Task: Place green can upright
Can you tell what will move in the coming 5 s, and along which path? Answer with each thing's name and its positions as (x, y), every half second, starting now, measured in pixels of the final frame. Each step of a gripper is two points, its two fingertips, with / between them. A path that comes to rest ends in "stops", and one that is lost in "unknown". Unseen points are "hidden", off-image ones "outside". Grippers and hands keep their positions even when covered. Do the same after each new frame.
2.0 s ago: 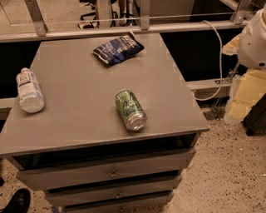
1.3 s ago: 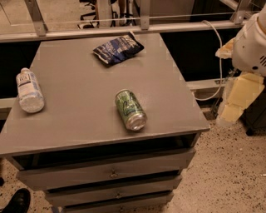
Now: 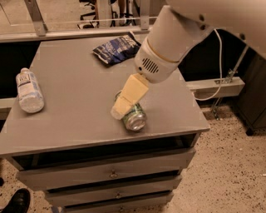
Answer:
green can: (130, 110) (130, 110) (131, 109) (132, 108) (133, 107) (132, 96) (132, 84) (131, 75) (129, 68) (127, 67) (122, 64)
robot gripper: (116, 116)/(143, 66) (109, 120)/(143, 81) (110, 119)/(142, 89) (114, 115)/(141, 94) (119, 111)/(139, 98) (118, 99)/(138, 87) (118, 87)/(137, 76) (113, 76)/(129, 65) (109, 65)/(122, 54) (107, 64)/(119, 52) (102, 60)/(114, 47)

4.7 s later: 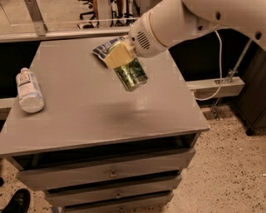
green can: (126, 67) (120, 62) (114, 57) (110, 61) (108, 63) (109, 64) (114, 66) (120, 70) (123, 76) (126, 81) (129, 86)
robot gripper: (106, 64)/(118, 51) (100, 58)/(112, 45) (95, 52)/(106, 39) (94, 55)/(106, 41) (93, 58)/(105, 42) (94, 60)/(106, 43) (99, 64)/(109, 44) (106, 69)/(115, 48) (111, 76)/(118, 54) (115, 83)/(120, 60) (119, 89)/(123, 65)

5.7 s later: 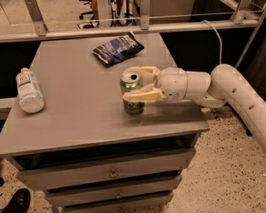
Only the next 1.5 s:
robot gripper: (124, 97)/(126, 71) (131, 109)/(134, 62) (141, 99)/(141, 44) (148, 84)/(145, 29)

